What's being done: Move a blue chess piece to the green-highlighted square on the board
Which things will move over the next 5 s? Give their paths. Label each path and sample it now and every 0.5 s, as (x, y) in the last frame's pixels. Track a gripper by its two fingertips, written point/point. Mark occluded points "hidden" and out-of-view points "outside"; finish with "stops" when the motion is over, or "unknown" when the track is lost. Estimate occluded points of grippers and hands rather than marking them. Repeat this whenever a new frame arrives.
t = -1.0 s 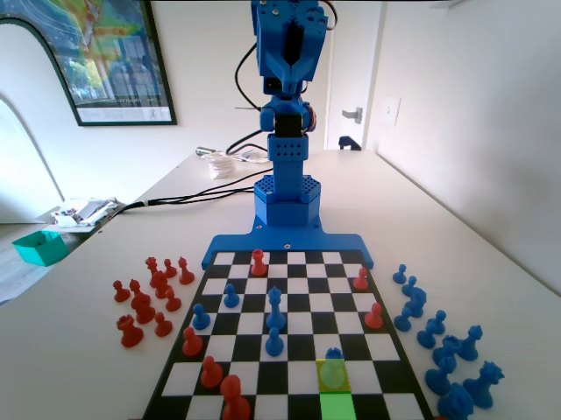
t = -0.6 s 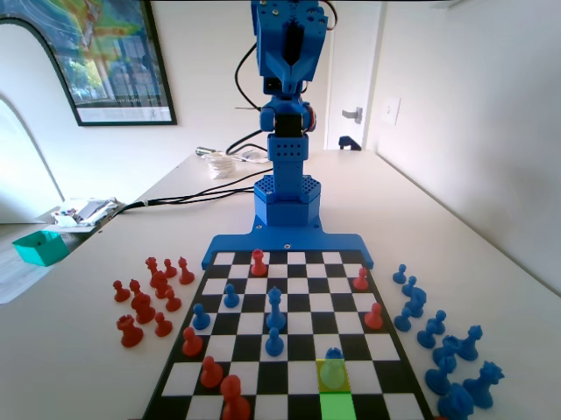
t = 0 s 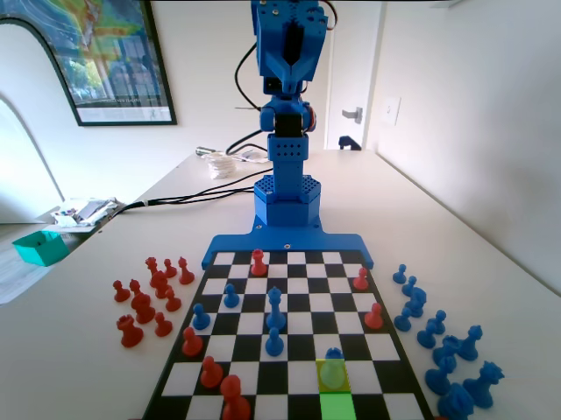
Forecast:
blue chess rook: (333, 369) (333, 369) (333, 369) (333, 369) (333, 369) (333, 369) (333, 369) (333, 369) (333, 369) (334, 368) (342, 385)
gripper: (281, 114)/(283, 115) (283, 110)/(283, 110) (264, 185)/(264, 185) (262, 290)/(273, 290) (288, 333)/(308, 332) (309, 363)/(335, 362) (325, 380)/(351, 378) (324, 396)/(351, 395) (325, 401)/(342, 399) (326, 399)/(333, 398) (332, 413)/(341, 412)

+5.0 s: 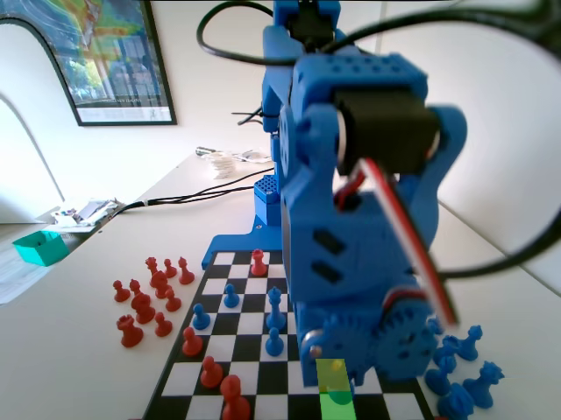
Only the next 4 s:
blue chess rook: (342, 385) hidden hidden hidden (338, 404) stops
gripper: (332, 413)/(341, 412) outside outside outside (337, 376)/(370, 375) (328, 206)/(348, 205) (302, 99)/(302, 99) (285, 104)/(285, 104) (281, 105)/(281, 105)

